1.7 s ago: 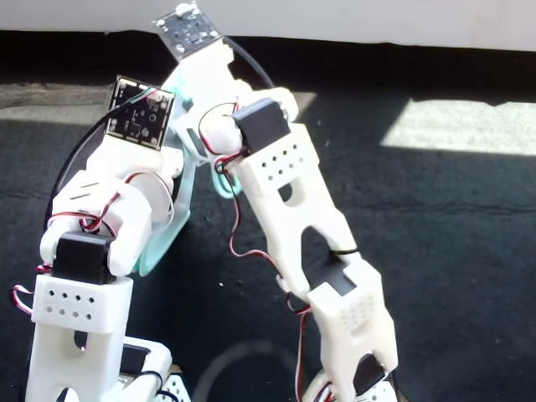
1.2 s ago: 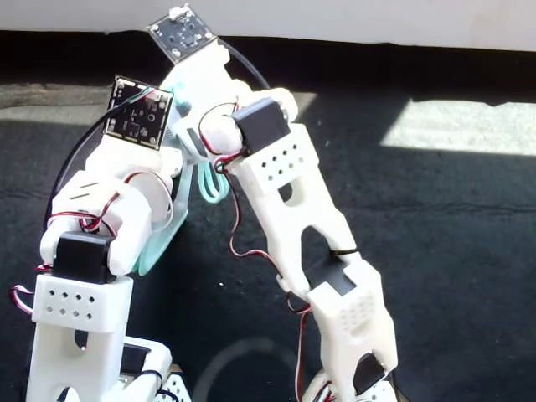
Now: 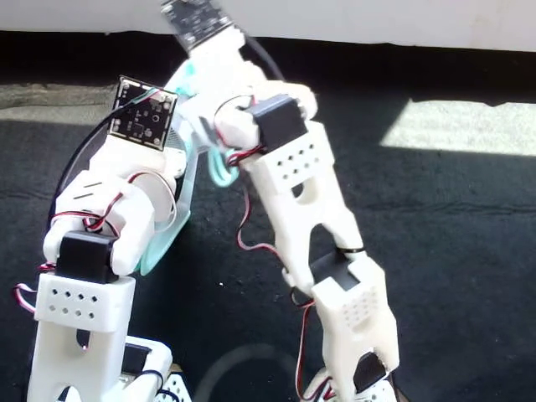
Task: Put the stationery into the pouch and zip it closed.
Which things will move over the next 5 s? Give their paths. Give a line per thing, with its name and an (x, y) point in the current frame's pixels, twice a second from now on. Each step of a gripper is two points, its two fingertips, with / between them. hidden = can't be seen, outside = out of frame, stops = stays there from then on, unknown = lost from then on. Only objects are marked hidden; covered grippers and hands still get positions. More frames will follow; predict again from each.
translucent mint zipper pouch: (167, 173) (165, 193) (162, 214) (161, 224) (161, 227) (161, 229) (160, 230) (160, 230) (160, 230) (162, 226) (168, 214)
left gripper: (167, 125)/(174, 127) (167, 132)/(174, 135) (166, 140)/(173, 143) (166, 144)/(173, 146) (165, 145)/(173, 148) (166, 147)/(173, 149) (166, 149)/(174, 152) (167, 150)/(174, 153) (167, 151)/(175, 154) (165, 156)/(177, 158) (158, 166)/(180, 167)
right gripper: (190, 101)/(195, 97) (194, 96)/(198, 92) (197, 90)/(201, 86) (201, 90)/(205, 86) (202, 98)/(206, 94) (200, 107)/(204, 103) (199, 112)/(204, 108) (200, 114)/(204, 110) (200, 116)/(204, 111) (198, 114)/(202, 110) (192, 108)/(197, 103)

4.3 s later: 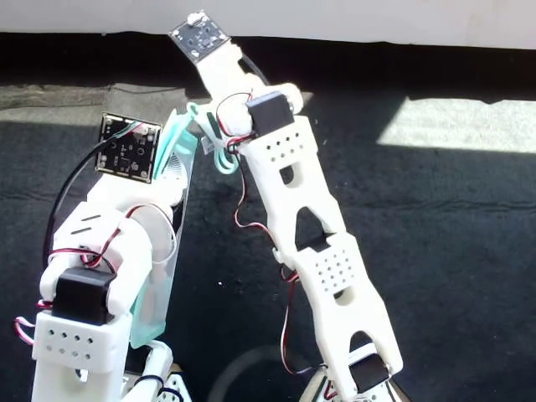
translucent mint zipper pouch: (160, 230) (165, 218) (171, 206) (174, 200) (173, 200) (175, 196) (174, 194) (174, 194) (179, 193) (183, 191) (184, 190)
left gripper: (167, 152)/(175, 154) (161, 162)/(179, 163) (154, 172)/(183, 172) (148, 177)/(182, 177) (146, 166)/(179, 167) (147, 141)/(179, 143) (152, 129)/(176, 132) (156, 132)/(172, 135) (141, 136)/(171, 138) (136, 132)/(175, 137) (131, 137)/(171, 142)
right gripper: (200, 116)/(204, 112) (195, 110)/(199, 106) (189, 104)/(194, 99) (182, 100)/(187, 95) (177, 100)/(182, 95) (178, 100)/(183, 95) (178, 100)/(183, 95) (184, 95)/(189, 90) (187, 91)/(192, 86) stops

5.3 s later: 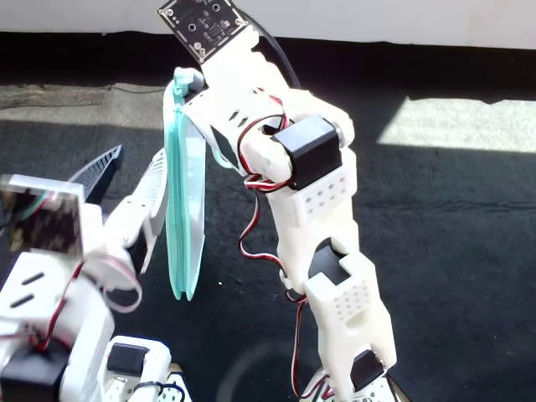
translucent mint zipper pouch: (184, 190) (184, 190) (182, 192) (178, 193) (177, 194) (175, 196) (174, 198) (171, 200) stops
left gripper: (121, 145)/(165, 148) (153, 144)/(191, 148) (154, 138)/(191, 142) (163, 130)/(183, 133) (164, 133)/(178, 136) (162, 138)/(174, 141) (159, 143)/(169, 146) (151, 146)/(160, 149) stops
right gripper: (187, 91)/(192, 86) (187, 91)/(192, 86) (187, 91)/(192, 86) (187, 91)/(192, 86) (187, 104)/(192, 99) (186, 120)/(191, 115) (186, 137)/(191, 131) (171, 130)/(176, 125) (167, 127)/(172, 122) (165, 126)/(170, 121) (170, 122)/(175, 117)

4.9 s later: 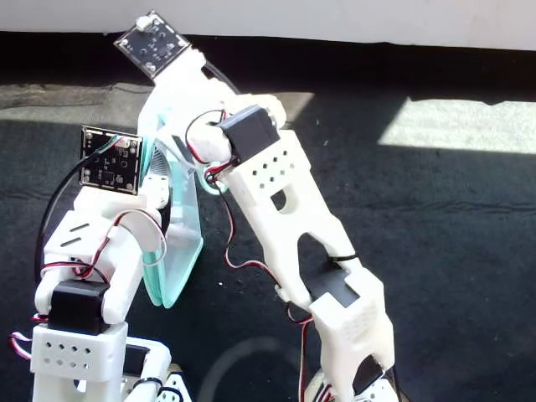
translucent mint zipper pouch: (169, 199) (173, 196) (173, 196) (174, 194) (175, 192) (169, 197) (164, 181) (177, 167) (188, 162) (193, 168) (192, 169)
left gripper: (149, 147)/(158, 149) (156, 143)/(164, 146) (156, 142)/(164, 144) (156, 140)/(164, 142) (156, 140)/(165, 142) (164, 135)/(173, 137) (167, 110)/(179, 113) (167, 108)/(184, 110) (157, 126)/(182, 128) (170, 138)/(199, 143) (161, 139)/(190, 144)
right gripper: (166, 126)/(171, 121) (187, 106)/(192, 100) (188, 102)/(193, 97) (189, 99)/(194, 94) (192, 96)/(197, 91) (203, 92)/(208, 87) (223, 83)/(228, 79) (225, 83)/(230, 78) (213, 103)/(218, 97) (209, 118)/(214, 113) (209, 120)/(214, 115)

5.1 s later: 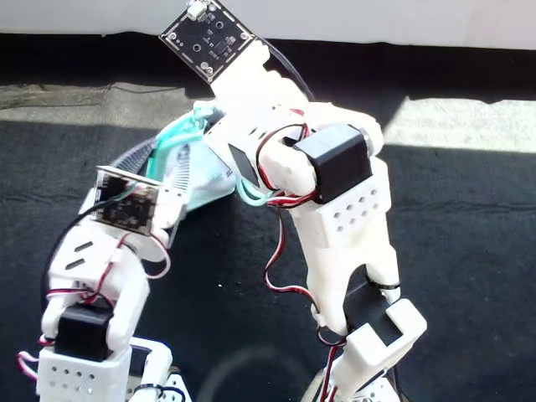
translucent mint zipper pouch: (191, 169) (192, 168) (201, 182) (209, 194) (214, 203) (219, 212) (218, 214) (209, 204) (208, 200) stops
left gripper: (157, 138)/(187, 143) (162, 137)/(192, 143) (165, 151)/(196, 159) (169, 165)/(203, 175) (177, 176)/(215, 193) (184, 187)/(227, 212) (195, 199)/(226, 211) (196, 198)/(211, 207) (197, 197)/(209, 207) stops
right gripper: (209, 121)/(214, 116) (210, 119)/(215, 114) (226, 139)/(231, 134) (239, 156)/(244, 151) (239, 155)/(244, 150) (239, 155)/(244, 150) (240, 155)/(245, 150) (236, 146)/(241, 141) (247, 147)/(252, 142) (246, 131)/(251, 126) (265, 108)/(270, 103)

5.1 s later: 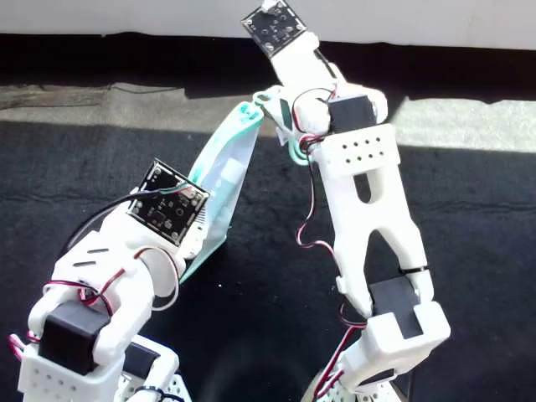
translucent mint zipper pouch: (211, 197) (211, 197) (209, 197) (165, 181) (103, 144) (124, 149) (183, 164) (232, 215) (248, 244) stops
left gripper: (194, 194)/(207, 204) (191, 190)/(204, 198) (183, 186)/(197, 192) (147, 157)/(162, 162) (96, 105)/(111, 108) (123, 116)/(135, 121) (192, 151)/(202, 158) (226, 171)/(245, 185) (133, 187)/(161, 197) (80, 245)/(103, 246) (116, 280)/(128, 281)
right gripper: (270, 104)/(275, 99) (274, 102)/(279, 97) (276, 101)/(282, 96) (263, 101)/(272, 94) (300, 124)/(308, 121) (365, 186)/(372, 185) (382, 219)/(389, 219) (386, 223)/(392, 223) (373, 222)/(379, 221) (371, 260)/(377, 260) (371, 287)/(377, 287)

